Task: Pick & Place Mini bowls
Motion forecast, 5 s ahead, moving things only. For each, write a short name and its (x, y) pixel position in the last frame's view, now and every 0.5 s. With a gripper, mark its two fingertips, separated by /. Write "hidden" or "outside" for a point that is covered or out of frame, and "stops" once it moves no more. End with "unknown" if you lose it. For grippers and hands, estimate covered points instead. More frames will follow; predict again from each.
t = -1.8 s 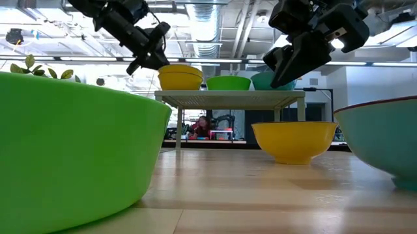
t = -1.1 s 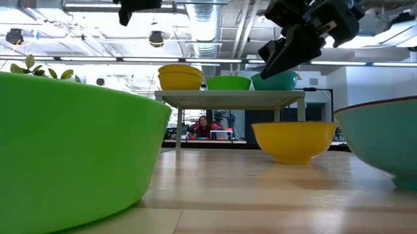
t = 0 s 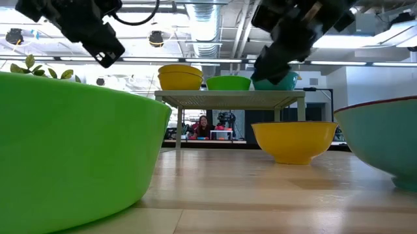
teal bowl with patterned interior: (387, 140) (387, 140) (387, 140) (387, 140) (387, 140) (396, 113) (390, 95) (333, 9) (259, 18) (266, 44) (271, 67)
robot's left gripper: (120, 49)/(117, 45) (124, 46)/(121, 42) (124, 45)/(121, 41) (125, 44)/(121, 40) (125, 43)/(122, 39) (127, 41)/(124, 37) (127, 40)/(124, 36) (130, 36)/(127, 32) stops
robot's right gripper: (259, 71)/(254, 78) (376, 63)/(368, 80) (412, 88)/(406, 101) (407, 112)/(402, 121) (406, 115)/(400, 124) outside (413, 134)/(411, 136) (309, 13)/(308, 14) (258, 14)/(259, 14) (278, 46)/(278, 46) (284, 69)/(284, 69)

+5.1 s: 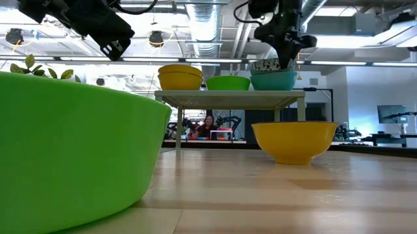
robot's left gripper: (132, 34)/(129, 29) (132, 34)/(129, 29) (132, 33)/(129, 29) (132, 32)/(129, 28) (133, 32)/(130, 27) (133, 31)/(130, 27) (133, 31)/(130, 27) (137, 16)/(129, 8) (149, 25)/(137, 2) (110, 80)/(91, 57) (124, 87)/(112, 70)
robot's right gripper: (283, 71)/(284, 71) (286, 72)/(287, 72) (285, 72)/(287, 73) (284, 72)/(287, 73) (289, 59)/(291, 60) (306, 28)/(307, 32) outside (347, 46)/(339, 53) (326, 77)/(319, 81) (332, 68)/(324, 73) (317, 34)/(307, 38)

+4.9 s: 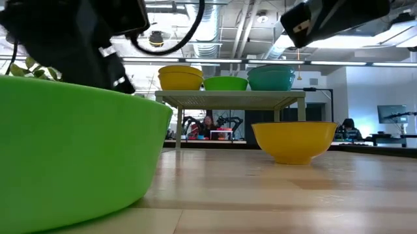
green plastic bowl: (77, 152) (77, 152) (74, 135) (57, 98) (190, 21) (218, 23) (220, 54) (222, 65) (224, 69) (225, 73) (225, 73)
robot's left gripper: (112, 104)/(98, 89) (113, 113)/(101, 99) (95, 139)/(83, 128) (88, 125)/(87, 125) (192, 34)/(192, 34) (204, 27)/(204, 27) (206, 54)/(206, 54) (208, 65)/(209, 65) (208, 65)/(210, 64) (207, 65)/(211, 63) (218, 56)/(220, 55)
robot's right gripper: (320, 35)/(310, 39) (310, 49)/(301, 52) (308, 51)/(299, 54) (307, 51)/(300, 54) (306, 49)/(299, 54) (301, 53)/(296, 59) (313, 78)/(307, 84) stops

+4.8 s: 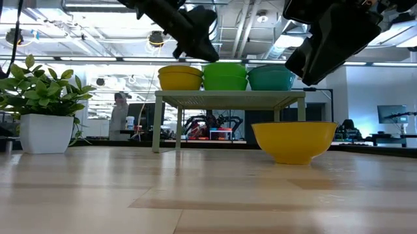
robot's left gripper: (215, 60)/(218, 58) (217, 58)/(217, 58) (221, 57)/(221, 57) (214, 71)/(214, 71) (223, 60)/(223, 60) (208, 25)/(209, 25) (163, 29)/(161, 24) (90, 64)/(79, 57) (0, 98)/outside outside outside
robot's right gripper: (313, 77)/(307, 83) (313, 77)/(307, 82) (300, 81)/(295, 86) (300, 81)/(296, 86) (300, 81)/(296, 86) (297, 80)/(292, 85) (267, 72)/(265, 77) stops

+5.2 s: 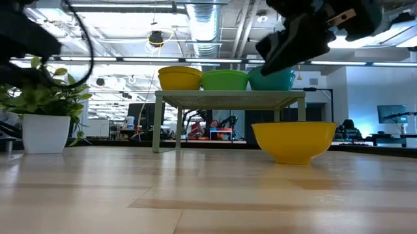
teal bowl: hidden (104, 80) (134, 81) (137, 84) (138, 86) (143, 82) (145, 78) (164, 98) (182, 100) (238, 28) (255, 32)
robot's left gripper: outside (101, 93)/(101, 92) (128, 95)/(129, 94) (127, 96)/(128, 96) (128, 96)/(129, 95) (141, 90)/(143, 87) (144, 88)/(146, 84) (149, 84)/(154, 72) (145, 55)/(147, 39) (146, 53)/(149, 38) (147, 52)/(150, 37)
robot's right gripper: (268, 71)/(263, 73) (234, 19)/(229, 20) (218, 26)/(204, 23) (170, 56)/(159, 54) (164, 88)/(156, 85) (162, 87)/(161, 87) (156, 82)/(156, 82) (165, 89)/(165, 89) (187, 99)/(186, 99) (230, 24)/(230, 24) (264, 41)/(264, 41)

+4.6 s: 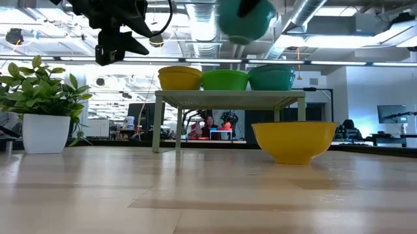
teal bowl: (246, 18) (257, 34) (267, 50) (272, 60) (272, 67) (272, 70) stops
robot's left gripper: (146, 53)/(149, 38) (147, 52)/(150, 37) (148, 51)/(150, 36) (148, 52)/(150, 36) (149, 50)/(152, 35) (149, 50)/(152, 34) (150, 49)/(152, 34) (150, 49)/(153, 34) (150, 49)/(153, 33) (150, 48)/(152, 32) (148, 28)/(143, 13)
robot's right gripper: (238, 19)/(238, 20) (264, 46)/(264, 46) (265, 57)/(265, 57) (268, 67)/(268, 67) (266, 72)/(266, 72) (270, 71)/(270, 71) (270, 71)/(271, 70) (266, 58)/(267, 58) (266, 53)/(266, 53) (286, 21)/(284, 25) (336, 41)/(327, 50)

